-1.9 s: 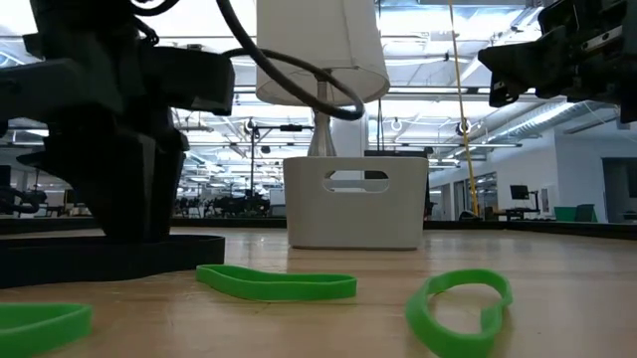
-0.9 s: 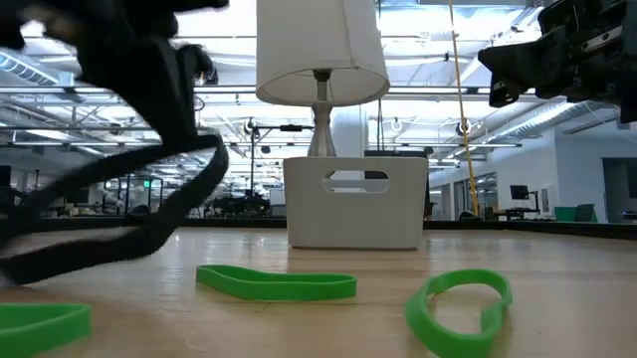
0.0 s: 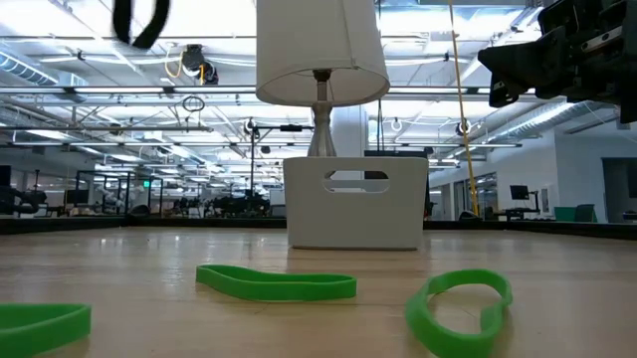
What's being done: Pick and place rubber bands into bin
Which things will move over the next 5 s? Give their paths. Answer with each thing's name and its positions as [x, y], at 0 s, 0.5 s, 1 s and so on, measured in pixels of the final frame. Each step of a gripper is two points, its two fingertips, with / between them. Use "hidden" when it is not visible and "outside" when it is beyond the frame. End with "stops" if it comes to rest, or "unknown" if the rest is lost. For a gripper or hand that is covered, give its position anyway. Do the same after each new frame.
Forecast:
black rubber band: [141, 8] [110, 56] [197, 69] [289, 86] [355, 152] hidden hidden hidden hidden hidden hidden
robot's left gripper: outside outside [220, 34]/[220, 33] [296, 57]/[296, 57] [354, 127]/[354, 127] [361, 178]/[362, 177] [355, 89]/[350, 83] [262, 18]/[262, 18] [199, 32]/[199, 32] [165, 34]/[165, 34] [148, 54]/[148, 54]
robot's right gripper: [487, 67]/[487, 67] [486, 67]/[486, 67] [482, 71]/[482, 71] [480, 73]/[480, 73] [480, 73]/[480, 73] [480, 76]/[480, 76] [480, 77]/[480, 77] [480, 78]/[480, 78] [480, 78]/[480, 78] [480, 79]/[480, 79] [479, 72]/[479, 72]

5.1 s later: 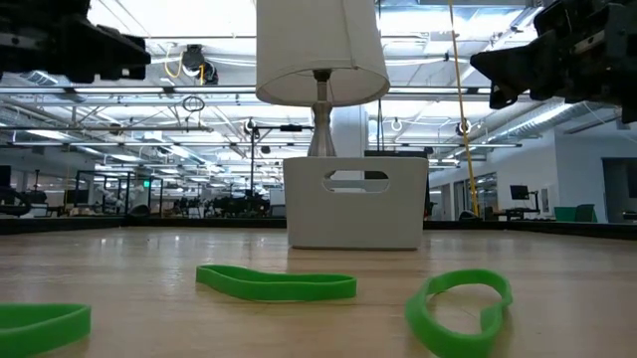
robot's left gripper: [147, 62]/[147, 62] [155, 66]/[154, 66] [172, 75]/[172, 75] [176, 78]/[174, 76] [176, 85]/[173, 83] [176, 85]/[173, 83] [176, 89]/[173, 88] [176, 89]/[173, 88] stops
robot's right gripper: [480, 70]/[480, 70] [479, 77]/[479, 77] [488, 25]/[488, 25] [563, 59]/[563, 59] outside/[631, 134] outside outside outside outside [591, 93]/[591, 93] outside

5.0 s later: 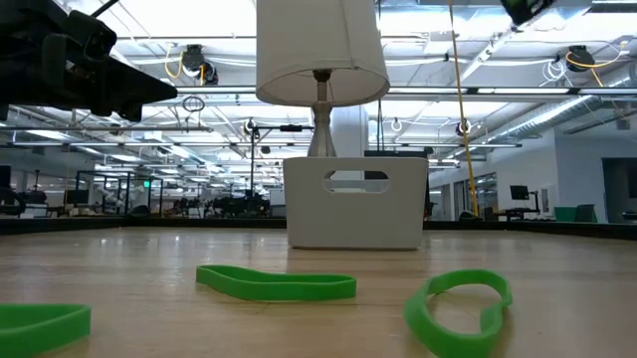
green rubber band: [520, 3] [511, 27] [518, 43] [476, 46] [388, 94] [374, 182] hidden hidden hidden hidden hidden
robot's left gripper: [176, 94]/[174, 93] [176, 97]/[174, 95] [177, 98]/[175, 96] [179, 99]/[177, 98] [179, 98]/[177, 97] [179, 98]/[177, 97] [179, 98]/[177, 97] [179, 99]/[177, 98] [178, 103]/[177, 102] [178, 103]/[177, 102] [176, 116]/[174, 115]
robot's right gripper: outside outside [519, 38]/[519, 38] [483, 39]/[483, 39] [393, 83]/[393, 83] [376, 157]/[376, 157] [376, 155]/[376, 157] [375, 132]/[374, 135] [423, 7]/[423, 8] [478, 33]/[478, 33] [497, 51]/[497, 51]

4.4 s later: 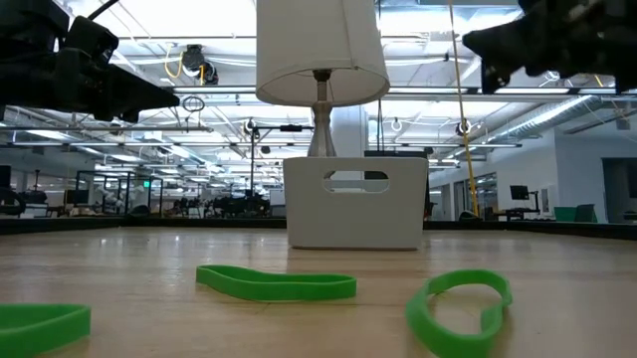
green rubber band: [36, 327] [36, 327] [36, 327] [36, 327] [36, 327] [36, 327] [36, 327] [38, 323] [44, 313] [46, 272] hidden
robot's left gripper: [178, 103]/[177, 102] [177, 112]/[175, 112] [171, 108]/[170, 107] [171, 67]/[171, 67] [201, 12]/[200, 11] [123, 33]/[120, 31] [30, 260]/outside [101, 282]/outside outside [44, 242]/[40, 243] outside
robot's right gripper: [469, 31]/[469, 31] [495, 45]/[495, 45] [498, 57]/[498, 57] [498, 58]/[498, 58] [498, 58]/[498, 58] [498, 58]/[498, 58] [498, 58]/[498, 58] [498, 61]/[498, 61] stops

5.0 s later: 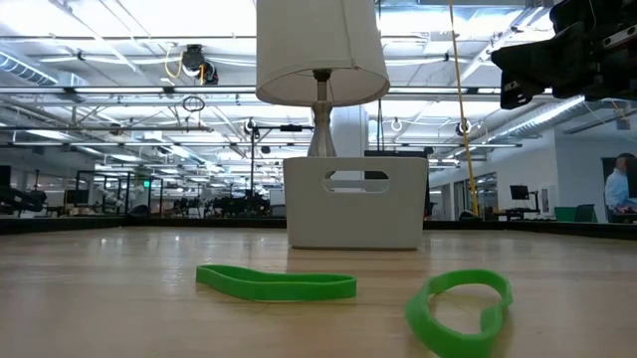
green rubber band: hidden hidden hidden [182, 61] [277, 70] [348, 160] [364, 186] [366, 191] stops
robot's left gripper: outside outside [159, 47]/[159, 47] [182, 54]/[182, 54] [273, 44]/[273, 44] [359, 152]/[359, 152] [362, 184]/[360, 186] [344, 111]/[341, 112] [312, 76]/[311, 76] [231, 0]/[231, 0] [184, 15]/[184, 15]
robot's right gripper: [498, 65]/[498, 65] [498, 64]/[498, 64] [497, 63]/[497, 63] [497, 68]/[497, 68] [485, 78]/[485, 78] [486, 81]/[486, 81] [486, 84]/[486, 84] stops

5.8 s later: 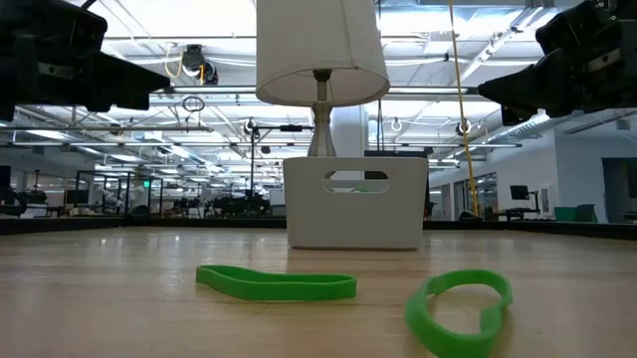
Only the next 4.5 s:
black rubber band: hidden hidden hidden hidden hidden hidden hidden hidden [607, 22] [554, 22]
robot's left gripper: [167, 83]/[167, 83] [170, 85]/[167, 85] [170, 86]/[167, 85] [170, 88]/[167, 86] [170, 93]/[167, 91] [169, 95]/[166, 93] [169, 96]/[166, 95] [169, 97]/[166, 95] [169, 97]/[166, 95] [168, 102]/[165, 101]
robot's right gripper: [486, 94]/[486, 94] [491, 48]/[491, 48] outside outside/[634, 47] outside outside outside outside [576, 16]/[575, 16] outside

